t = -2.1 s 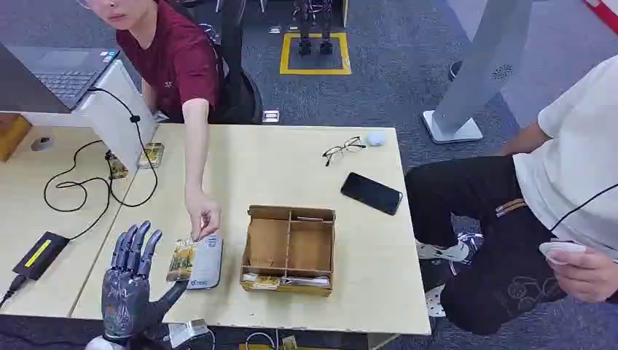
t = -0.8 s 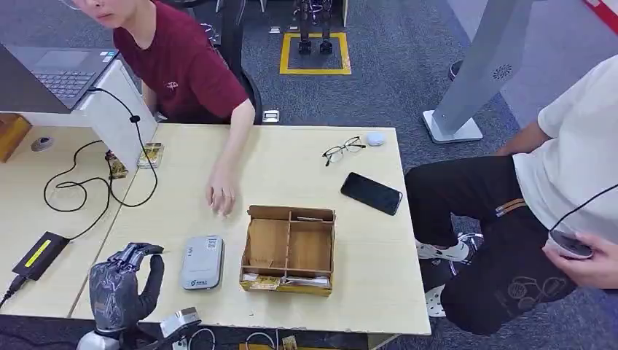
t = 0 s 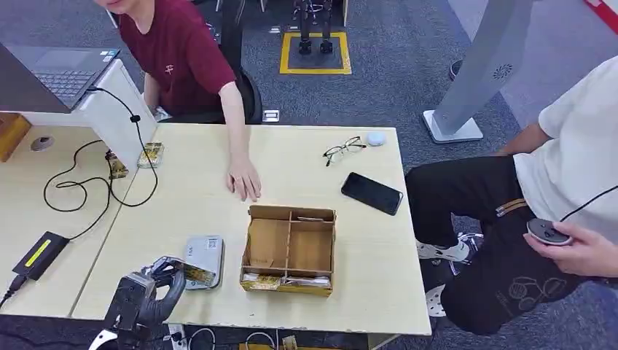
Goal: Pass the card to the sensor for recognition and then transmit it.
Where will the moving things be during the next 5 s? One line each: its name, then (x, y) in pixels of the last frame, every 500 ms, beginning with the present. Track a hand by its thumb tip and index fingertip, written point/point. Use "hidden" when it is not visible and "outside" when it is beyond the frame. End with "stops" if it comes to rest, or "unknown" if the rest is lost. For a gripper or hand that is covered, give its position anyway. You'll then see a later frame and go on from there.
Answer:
yellow printed card: (191, 272) (192, 274) (183, 255) (174, 242) (140, 225) (159, 231) (186, 241) (212, 250) (210, 250) (204, 250) (202, 253)
round white handheld controller: (548, 231) (574, 228) (536, 243) (518, 247) (501, 246) (490, 244) (482, 250) (475, 256) (469, 262) (465, 269) (466, 272)
left robot hand: (181, 273)/(182, 264) (181, 275)/(183, 265) (169, 258)/(173, 248) (170, 249)/(177, 241) (142, 231)/(148, 223) (163, 236)/(168, 228) (192, 245)/(196, 237) (220, 254)/(225, 246) (216, 253)/(220, 244) (209, 254)/(213, 245) (203, 258)/(208, 249)
human hand on the left: (232, 191)/(243, 200) (201, 211)/(243, 210) (193, 215)/(230, 219) stops
human hand on the right: (554, 224)/(524, 236) (574, 214)/(559, 231) (533, 243)/(520, 256) (514, 246)/(507, 263) (495, 245)/(492, 261) (482, 243)/(482, 258) (473, 250)/(476, 264) (464, 256)/(469, 270) (460, 263)/(466, 275) (456, 271)/(463, 281) (456, 274)/(464, 285)

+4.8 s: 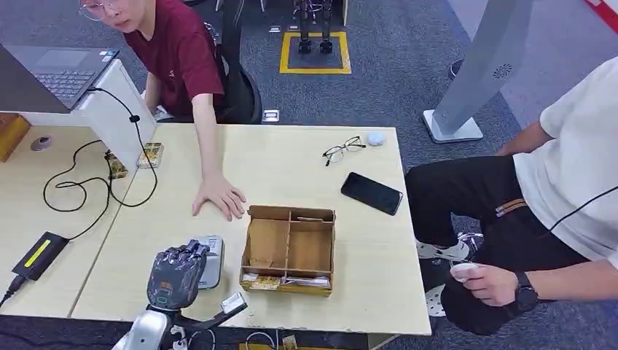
yellow printed card: (201, 253) (203, 253) (205, 253) (206, 253) (206, 252) (196, 218) (191, 201) (203, 201) (203, 201) (184, 186) (165, 167)
round white handheld controller: (465, 272) (466, 273) (467, 275) (470, 265) (476, 237) (455, 223) (449, 220) (549, 219) (594, 227) (558, 214) (523, 203)
left robot hand: (203, 257)/(208, 248) (204, 259)/(209, 251) (205, 261)/(210, 253) (205, 260)/(210, 253) (205, 255)/(210, 248) (190, 221)/(194, 214) (183, 203)/(188, 197) (198, 222)/(171, 190) (203, 274)/(161, 226) (233, 311)/(217, 269) (254, 333)/(257, 294)
human hand on the left: (194, 215)/(230, 219) (195, 215)/(231, 219) (196, 215)/(231, 219) (196, 214)/(231, 219) (195, 214)/(231, 219) (184, 201)/(228, 208) (180, 194)/(211, 211) (192, 200)/(217, 214) (195, 200)/(216, 208) (183, 189)/(194, 197) (167, 169)/(169, 177)
human hand on the right: (456, 274)/(463, 284) (457, 275)/(465, 285) (458, 277)/(466, 286) (464, 264)/(466, 273) (477, 226)/(463, 239) (458, 213)/(443, 225) (452, 209)/(437, 221) (540, 211)/(530, 224) (579, 220)/(574, 235) (544, 207)/(542, 222) (512, 198)/(511, 213)

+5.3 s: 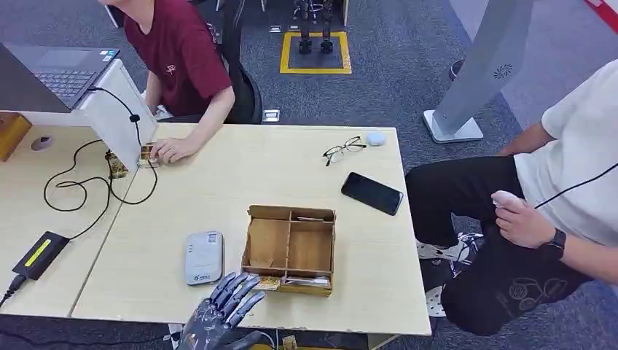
yellow printed card: (154, 154) (174, 159) (179, 161) stops
left robot hand: (258, 335)/(263, 294) (266, 314)/(269, 269) (271, 308)/(275, 264) (271, 307)/(273, 263) (270, 306)/(271, 262) (269, 306)/(268, 261) (266, 295)/(269, 281) (265, 296)/(268, 275) (265, 298)/(267, 268) (269, 308)/(267, 263) (269, 308)/(268, 262)
human hand on the left: (154, 150)/(151, 158) (180, 181)/(192, 193) (186, 190)/(202, 203) (185, 190)/(202, 202) (185, 190)/(201, 202) (185, 189)/(201, 202) (185, 190)/(201, 202) (186, 190)/(201, 202) (186, 190)/(202, 202) (217, 194)/(225, 201) (222, 194)/(234, 203)

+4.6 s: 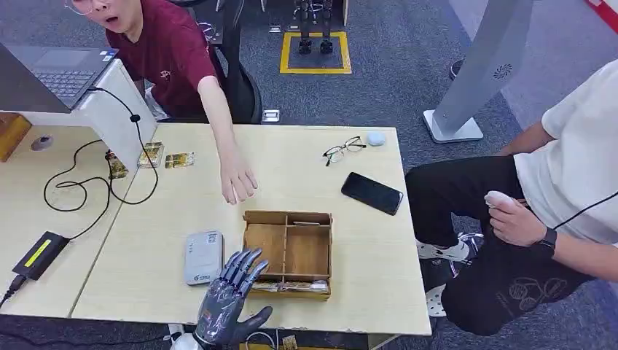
yellow printed card: (262, 286) (262, 286) (262, 286) (262, 286) (262, 286) (262, 286) (260, 288) (256, 283) (246, 251) (227, 198) (220, 179)
divided cardboard box: (286, 254) (286, 254) (286, 254) (286, 254) (286, 254) (286, 254) (283, 257) (275, 256) stops
round white handheld controller: (499, 201) (497, 203) (495, 204) (494, 204) (495, 204) (496, 204) (496, 203) (523, 171) (503, 153) (474, 154) (471, 160)
left robot hand: (269, 309)/(267, 263) (269, 308)/(269, 262) (268, 307)/(270, 261) (267, 306)/(267, 260) (267, 306)/(267, 261) (266, 305)/(267, 262) (259, 293)/(264, 283) (257, 287)/(262, 279) (245, 254)/(249, 246) (226, 202)/(230, 194) (219, 182)/(224, 174)
human hand on the left: (225, 196)/(234, 203) (221, 194)/(234, 203) (218, 193)/(234, 203) (218, 193)/(234, 204) (218, 193)/(234, 204) (218, 193)/(234, 204) (218, 193)/(234, 204) (218, 193)/(234, 204) (220, 192)/(234, 203) (203, 176)/(233, 190) (201, 170)/(231, 189)
human hand on the right: (488, 198)/(490, 211) (484, 200)/(487, 213) (482, 201)/(484, 214) (481, 201)/(483, 214) (482, 202)/(484, 214) (484, 202)/(485, 214) (485, 201)/(486, 213) (513, 169)/(507, 182) (493, 152)/(487, 166) (463, 155)/(460, 169) (461, 159)/(457, 174)

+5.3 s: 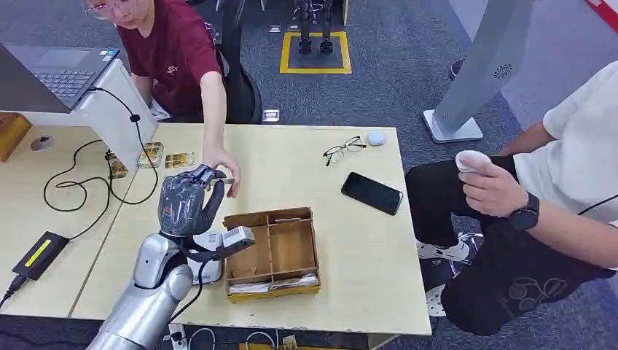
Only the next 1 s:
yellow printed card: (221, 181) (209, 171) (177, 161)
round white handheld controller: (473, 162) (516, 264) hidden
left robot hand: (220, 183)/(225, 175) (226, 194)/(214, 148) (91, 213)/(40, 172)
human hand on the left: (210, 175)/(230, 195) (210, 169)/(213, 181) (178, 158)/(182, 167)
human hand on the right: (463, 160)/(459, 176) (506, 247)/(511, 269) outside

